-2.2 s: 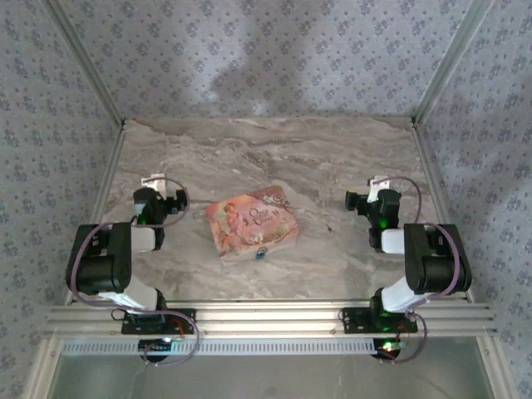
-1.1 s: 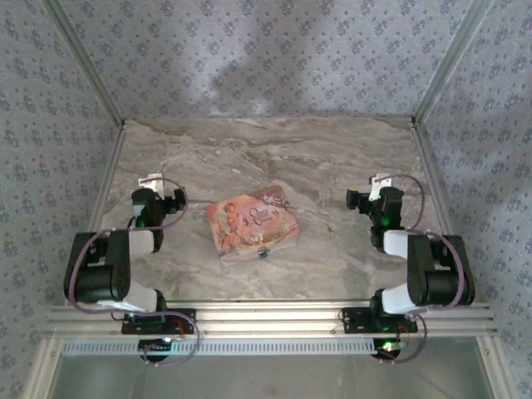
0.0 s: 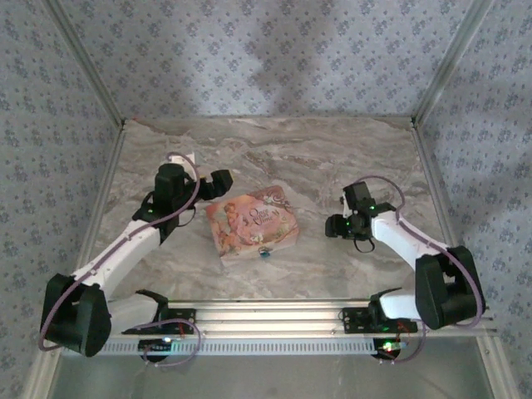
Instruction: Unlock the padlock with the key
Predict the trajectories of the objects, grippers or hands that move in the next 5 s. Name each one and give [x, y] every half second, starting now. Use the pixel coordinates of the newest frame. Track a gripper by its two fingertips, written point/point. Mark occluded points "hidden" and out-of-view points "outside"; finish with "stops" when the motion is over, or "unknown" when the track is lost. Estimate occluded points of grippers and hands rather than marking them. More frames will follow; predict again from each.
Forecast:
small metal key: hidden hidden hidden hidden hidden [304, 184] [297, 183] [295, 183] [290, 182] [283, 181] [282, 181]
robot's left gripper: [206, 178]/[229, 173] [207, 180]/[230, 175] [207, 181]/[230, 176] [207, 182]/[230, 177] [214, 179]/[234, 172] [267, 170]/[280, 167] [289, 178]/[298, 176] [295, 177]/[295, 177] [277, 168]/[277, 168] [279, 174]/[279, 174] [280, 175]/[280, 175]
robot's right gripper: [330, 231]/[347, 232] [328, 230]/[337, 231] [329, 231]/[335, 231] [331, 229]/[332, 230] [326, 216]/[326, 216] [310, 189]/[311, 189] [298, 186]/[299, 186] [296, 186]/[297, 186] [311, 181]/[322, 182] [286, 185]/[293, 181] [278, 183]/[281, 182]

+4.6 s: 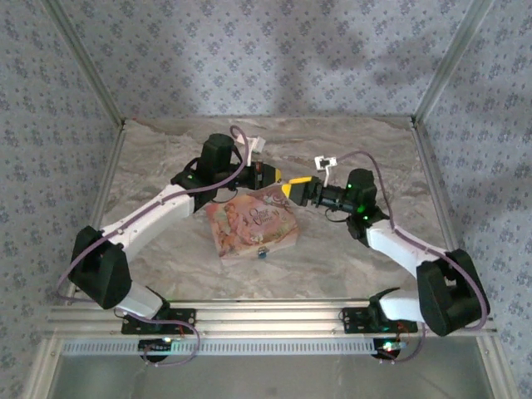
pink illustrated box: [253, 225] [253, 225] [253, 225] [253, 225] [253, 225] [253, 225] [254, 223] [260, 208] [263, 189] stops
small metal key: [283, 180] [282, 181] [282, 181] [287, 181] [313, 180] [320, 188] [324, 192] [324, 193] [321, 195] [308, 191] [292, 177]
small blue padlock: [262, 253] [262, 253] [262, 253] [262, 253] [262, 253] [262, 253] [264, 250] [267, 234] [270, 214] stops
robot's left gripper: [279, 174]/[280, 174] [280, 175]/[280, 175] [280, 175]/[280, 175] [270, 175]/[281, 176] [236, 197]/[260, 200] [235, 207]/[264, 212] [242, 208]/[269, 214] [250, 194]/[274, 201] [252, 171]/[276, 176] [247, 174]/[272, 181] [255, 218]/[275, 224]
robot's right gripper: [283, 186]/[290, 182] [278, 183]/[281, 182] [278, 182]/[279, 182] [284, 183]/[284, 183] [314, 184]/[314, 184] [324, 193]/[325, 193] [326, 196]/[326, 196] [327, 195]/[327, 195] [326, 198]/[326, 198] [311, 198]/[312, 198] [291, 178]/[291, 178]

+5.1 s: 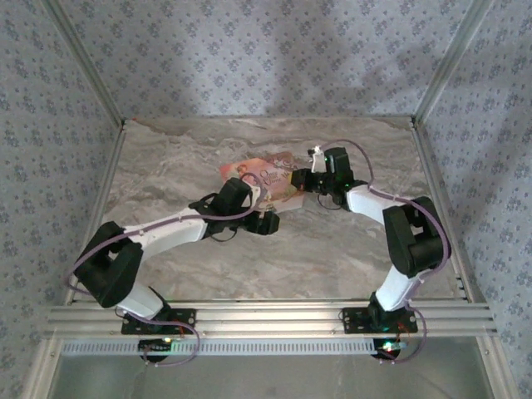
pink illustrated box: [263, 186] [269, 181] [267, 181] [267, 181] [268, 181] [268, 180] [269, 180] [269, 180] [273, 183] stops
small metal key: [289, 174] [289, 183] [282, 175] [278, 174] [277, 179] [276, 183] [275, 185] [278, 183] [282, 199] [284, 212] [283, 214]
robot's left gripper: [257, 219]/[277, 223] [246, 205]/[266, 207] [247, 209]/[264, 213] [251, 212]/[265, 216] [254, 208]/[267, 212] [258, 207]/[269, 211] [260, 206]/[269, 208] [262, 205]/[268, 206] [266, 211]/[270, 211] [270, 215]/[274, 214] [272, 215]/[276, 214]
robot's right gripper: [290, 177]/[290, 177] [291, 187]/[291, 187] [286, 181]/[286, 181] [280, 181]/[280, 181] [280, 182]/[280, 182] [279, 183]/[279, 183] [277, 183]/[278, 183] [277, 184]/[278, 184] [289, 191]/[289, 191] [289, 229]/[290, 229] [284, 227]/[285, 227]

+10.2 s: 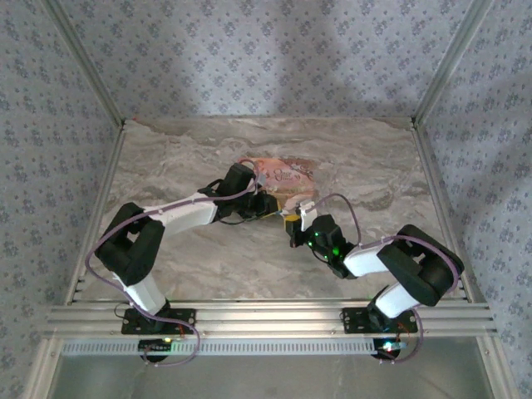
small metal key: [284, 215] [283, 214] [283, 212] [279, 209] [276, 205] [277, 208] [279, 210] [279, 214] [277, 216] stops
robot's left gripper: [275, 211]/[278, 209] [275, 211]/[278, 209] [274, 210]/[277, 208] [272, 208]/[276, 206] [271, 204]/[275, 202] [270, 201]/[273, 199] [273, 210]/[277, 209] [269, 217]/[279, 212] [257, 222]/[268, 214] [262, 220]/[269, 212] [266, 216]/[271, 209]
robot's right gripper: [286, 218]/[286, 218] [287, 218]/[287, 218] [285, 216]/[285, 216] [281, 213]/[282, 213] [279, 207]/[279, 207] [276, 203]/[277, 203] [280, 214]/[281, 214] [280, 218]/[281, 218] [278, 220]/[279, 220] stops

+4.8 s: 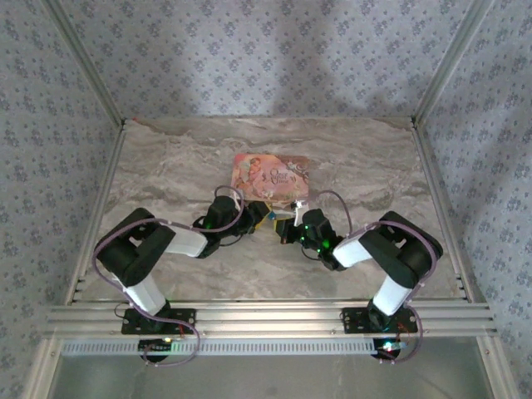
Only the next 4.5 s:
robot's right gripper: [276, 222]/[276, 222] [274, 221]/[274, 221] [273, 219]/[273, 219] [272, 219]/[272, 219] [270, 219]/[271, 219] [270, 218]/[273, 219] [278, 210]/[292, 205] [274, 230]/[283, 209] [272, 231]/[276, 218] [273, 220]/[273, 218]

